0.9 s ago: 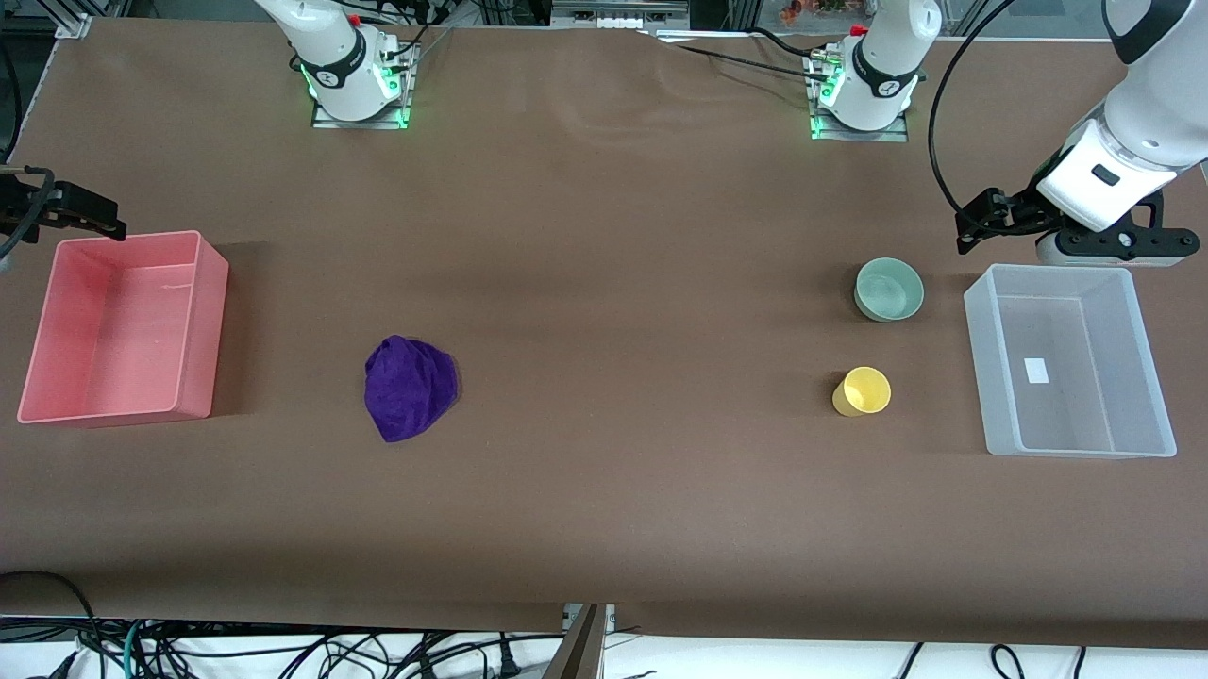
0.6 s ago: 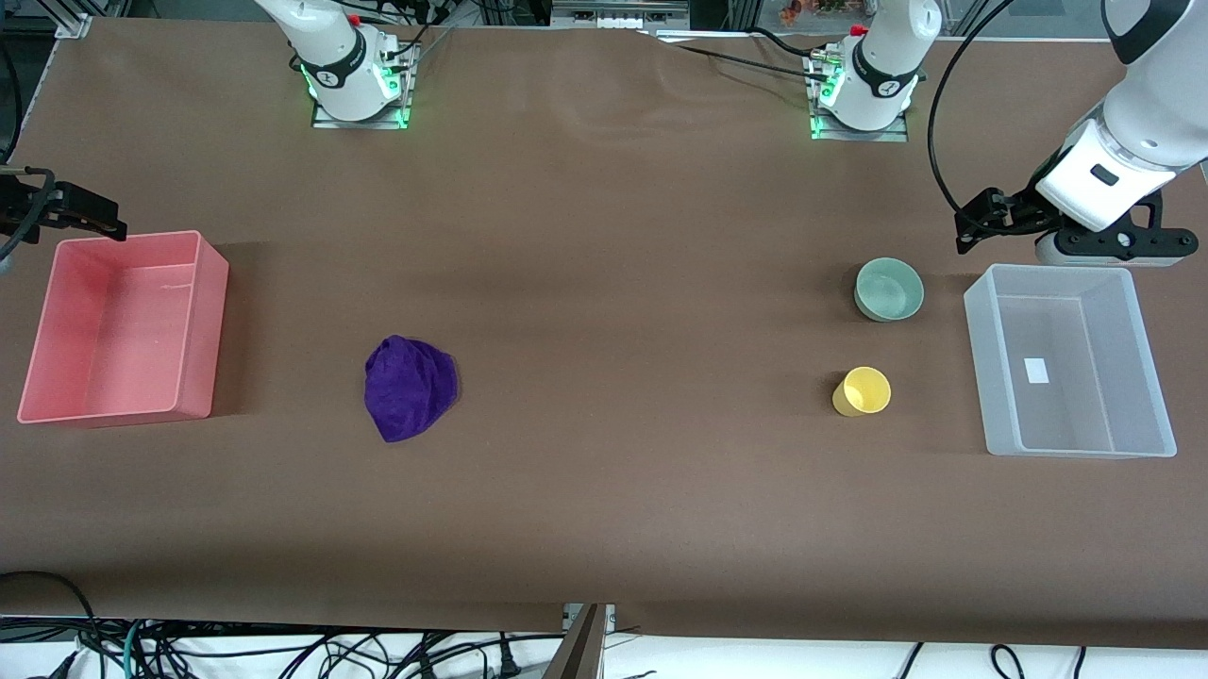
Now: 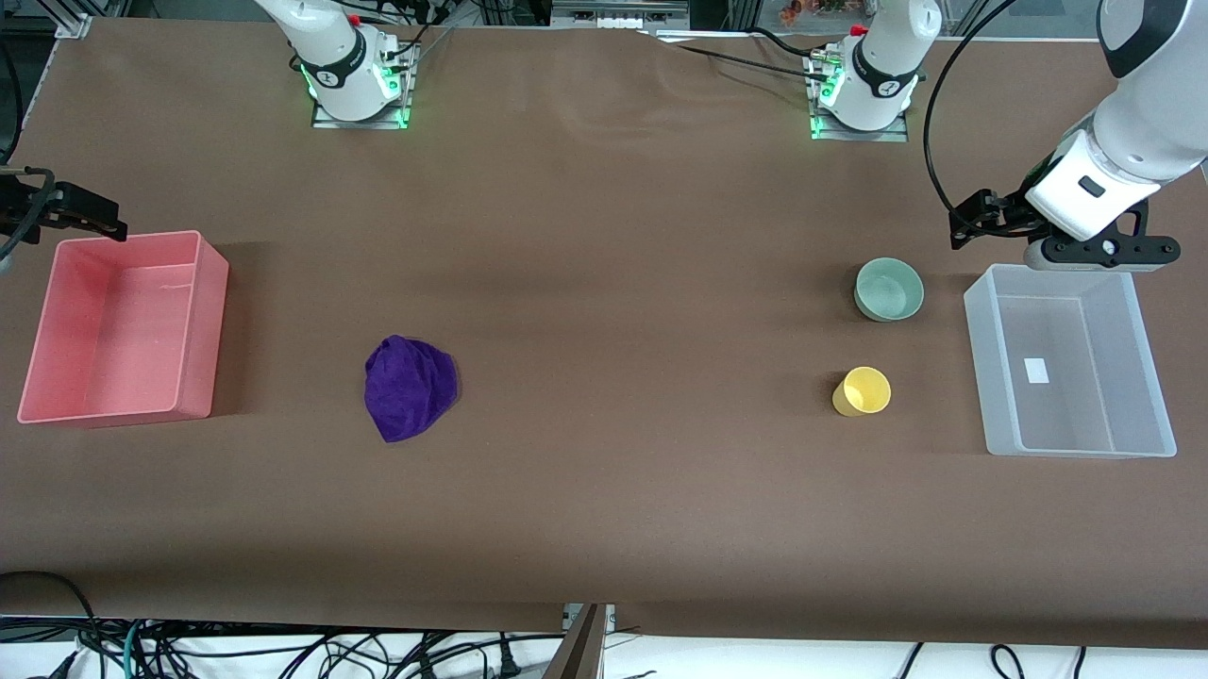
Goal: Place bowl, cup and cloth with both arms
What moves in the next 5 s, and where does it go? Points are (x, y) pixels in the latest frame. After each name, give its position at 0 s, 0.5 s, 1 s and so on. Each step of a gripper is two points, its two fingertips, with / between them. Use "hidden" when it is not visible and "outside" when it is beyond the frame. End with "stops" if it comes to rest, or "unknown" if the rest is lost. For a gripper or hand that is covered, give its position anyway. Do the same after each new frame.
purple cloth: (410, 387) (410, 387) (410, 387) (410, 387) (410, 387) (410, 387) (403, 387) (273, 349) (127, 301) (104, 289) (149, 302)
green bowl: (889, 289) (889, 289) (889, 289) (889, 289) (889, 289) (889, 291) (928, 291) (1011, 310) (1052, 339) (1044, 355) (1044, 356)
robot's left gripper: (956, 242)/(1026, 243) (962, 242)/(1033, 243) (982, 256)/(1046, 270) (927, 294)/(973, 325) (893, 296)/(926, 329) (897, 311)/(909, 325) (940, 322)/(942, 323) (1047, 332)/(1049, 334) (1086, 372)/(1087, 374) (1073, 378)/(1088, 391) (1036, 361)/(1085, 399)
robot's right gripper: (41, 236)/(121, 234) (45, 239)/(124, 236) (72, 263)/(148, 259) (190, 320)/(253, 311) (305, 366)/(359, 361) (369, 378)/(414, 375) (385, 382)/(394, 381) (254, 341)/(255, 341) (62, 270)/(63, 269) (80, 272)/(81, 272) (61, 289)/(92, 283)

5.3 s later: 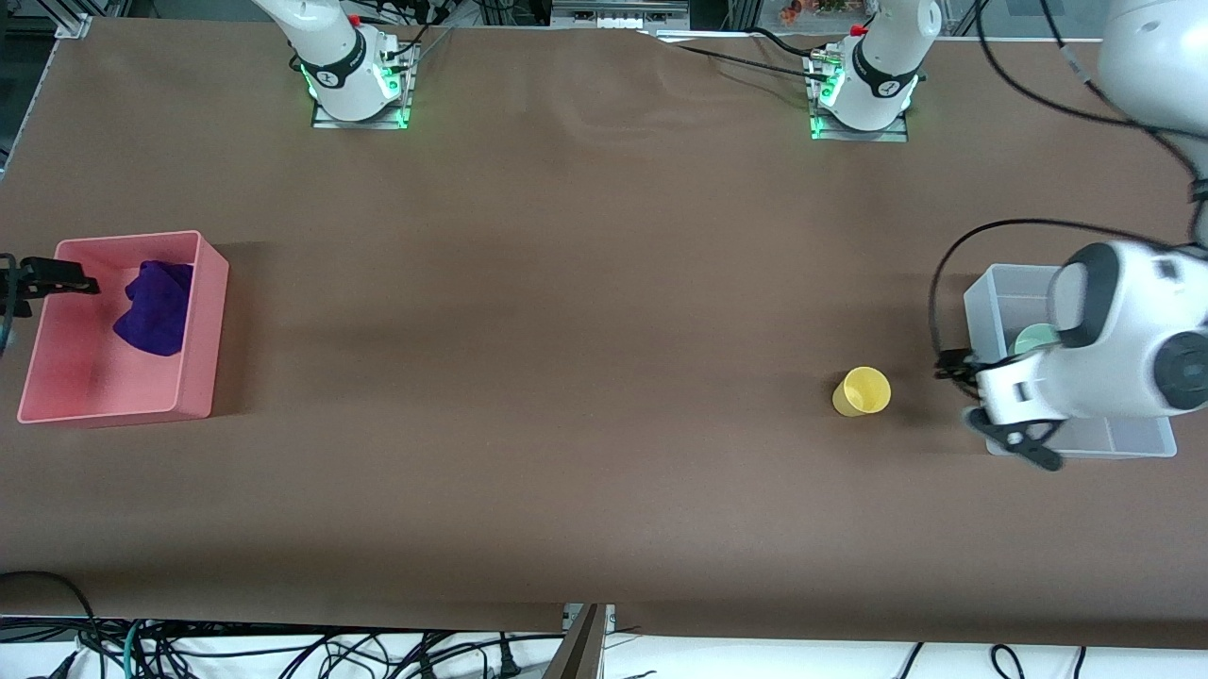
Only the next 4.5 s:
yellow cup: (863, 392) (877, 387) (891, 381) (927, 372) (1003, 356) (1056, 348) stops
robot's left gripper: (946, 371)/(998, 402) (879, 389)/(915, 410) (873, 403)/(877, 406) (975, 362)/(977, 363) (1099, 356)/(1102, 357) (1072, 360)/(1078, 364) (1077, 335)/(1123, 366) (1001, 316)/(1065, 332) (984, 277)/(1057, 286) (977, 247)/(1049, 251)
robot's right gripper: (34, 307)/(95, 287) (79, 307)/(152, 289) outside/(84, 271) (26, 254)/(108, 251) stops

